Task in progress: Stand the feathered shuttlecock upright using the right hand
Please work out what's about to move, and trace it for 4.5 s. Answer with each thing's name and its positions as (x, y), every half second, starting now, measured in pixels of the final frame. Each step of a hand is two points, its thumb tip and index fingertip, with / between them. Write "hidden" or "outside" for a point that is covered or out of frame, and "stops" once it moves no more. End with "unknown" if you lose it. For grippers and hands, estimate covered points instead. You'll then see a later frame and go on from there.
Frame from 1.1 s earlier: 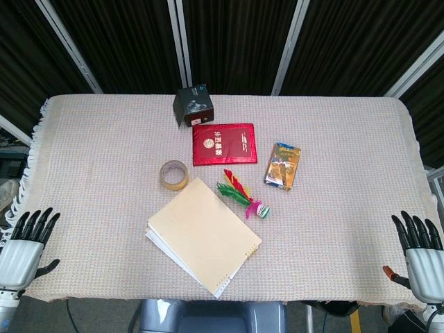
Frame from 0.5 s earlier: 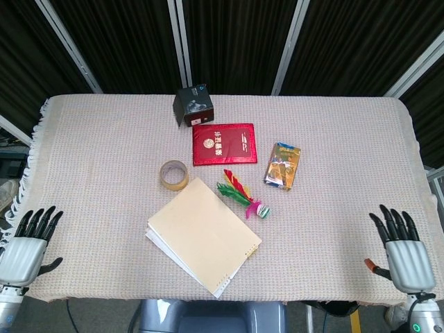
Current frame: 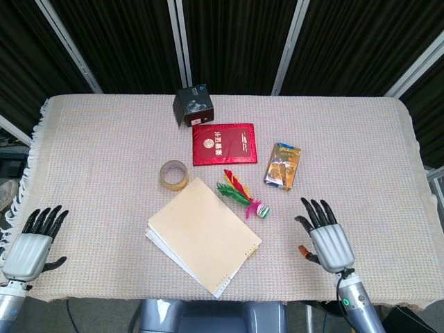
colorful feathered shuttlecock: (245, 196) (245, 196) (245, 196) (245, 196) (245, 196) (246, 196) (250, 196) (273, 188) (276, 186) (276, 186)
left robot hand: (66, 258)/(68, 211) (65, 253)/(66, 207) (64, 250)/(64, 204) (62, 247)/(61, 201) (60, 245)/(58, 199) (60, 245)/(57, 199) (62, 247)/(60, 201) (67, 250)/(67, 204) (69, 251)/(70, 205) (68, 246)/(66, 200)
right robot hand: (300, 248)/(296, 219) (270, 229)/(264, 201) (250, 219)/(244, 191) (236, 213)/(229, 185) (232, 207)/(224, 182) (236, 203)/(229, 181) (240, 200)/(236, 183) (267, 197)/(267, 178) (309, 206)/(312, 176) (366, 229)/(379, 178)

